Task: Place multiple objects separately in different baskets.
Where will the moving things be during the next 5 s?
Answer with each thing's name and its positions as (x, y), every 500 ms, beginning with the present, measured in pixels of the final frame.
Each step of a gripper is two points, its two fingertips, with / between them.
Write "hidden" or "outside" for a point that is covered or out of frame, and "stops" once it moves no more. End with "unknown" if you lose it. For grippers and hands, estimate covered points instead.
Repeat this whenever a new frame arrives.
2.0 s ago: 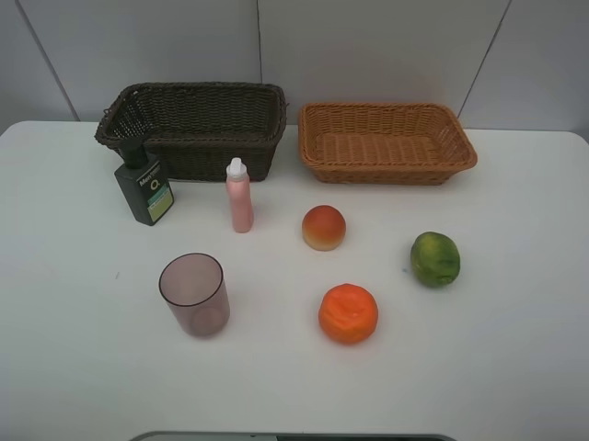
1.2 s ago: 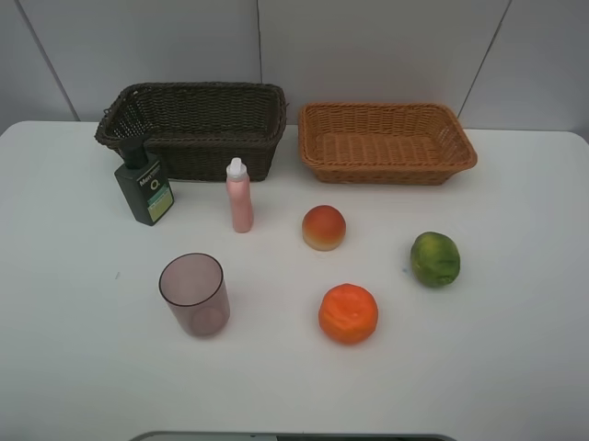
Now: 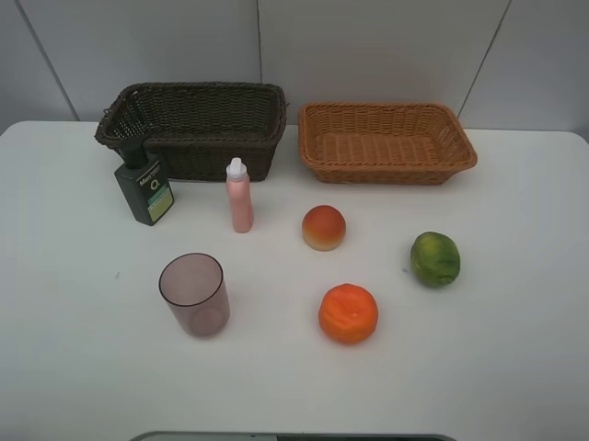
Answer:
black robot gripper: outside outside (491, 177)/(569, 175) (456, 193)/(529, 190) (437, 210)/(507, 204) (427, 223)/(494, 216) (419, 240)/(485, 234) (411, 258)/(475, 252) (406, 269)/(466, 262) (406, 273)/(458, 265) (406, 274)/(457, 266)

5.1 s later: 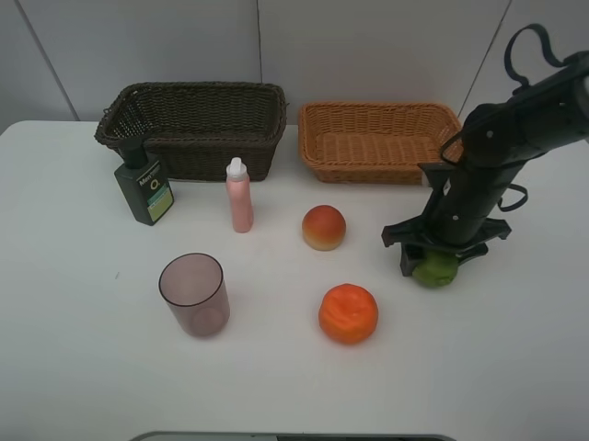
green lime: (434, 260) (434, 257) (427, 190) (420, 124) (406, 116) (398, 122) (390, 125) (384, 131) stops
black robot gripper: (406, 274)/(457, 266) (406, 271)/(457, 263) (399, 205)/(450, 194) (392, 138)/(443, 126) (382, 128)/(427, 116) (375, 133)/(417, 123) (369, 132)/(413, 125) (357, 132)/(407, 122) (333, 141)/(388, 123) (308, 165)/(365, 143) (304, 214)/(364, 197)

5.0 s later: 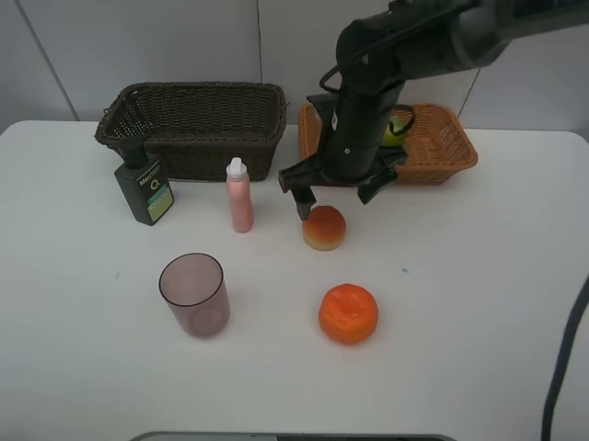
red-yellow peach: (324, 228) (324, 228) (324, 228) (324, 228) (328, 229) (328, 229) (329, 220) (333, 183) (337, 145) (340, 139) (343, 132)
black robot gripper: (304, 219)/(364, 202) (296, 221)/(357, 214) (294, 223)/(356, 220) (295, 235)/(355, 233) (305, 236)/(350, 233) (305, 236)/(350, 233) (305, 227)/(351, 224) (309, 191)/(356, 185) (312, 154)/(362, 145) (317, 148)/(363, 140) (321, 141)/(365, 135)

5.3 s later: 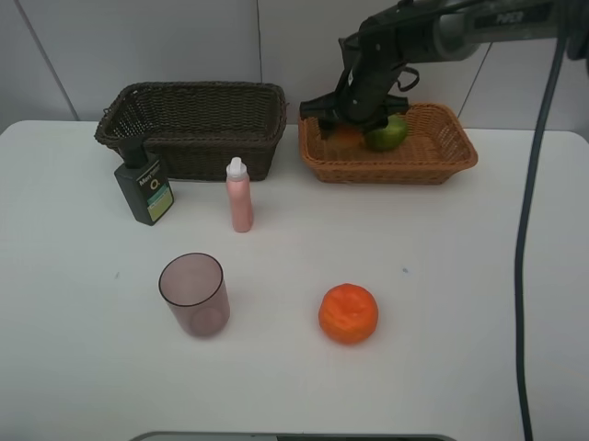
black robot gripper: (324, 138)/(365, 132) (318, 137)/(368, 132) (323, 146)/(380, 140) (339, 162)/(399, 154) (361, 234)/(425, 215) (361, 300)/(390, 268) (355, 319)/(372, 282) (348, 338)/(363, 296) (351, 348)/(361, 299) (350, 353)/(358, 300) (347, 351)/(356, 298)

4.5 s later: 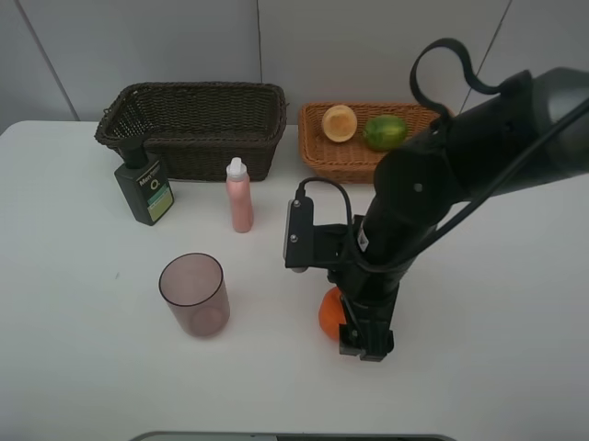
orange tangerine: (348, 313) (348, 313) (348, 313) (348, 313) (348, 313) (348, 314) (350, 316) (349, 314) (344, 293) (345, 178) (384, 138)
black robot gripper: (350, 353)/(358, 300) (347, 351)/(356, 298) (343, 348)/(353, 296) (342, 349)/(352, 296) (344, 352)/(352, 298) (345, 353)/(353, 298) (347, 354)/(353, 301) (346, 352)/(353, 300) (340, 330)/(351, 279) (324, 211)/(363, 175) (359, 157)/(407, 139)

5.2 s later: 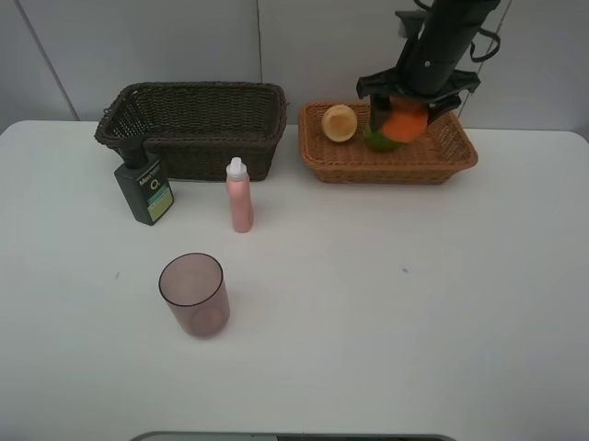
orange tangerine: (402, 118) (414, 126) (407, 137) (399, 152) stops
black robot gripper: (375, 130)/(429, 121) (387, 136)/(439, 131) (383, 141)/(433, 137) (381, 131)/(435, 130) outside outside outside outside outside outside outside

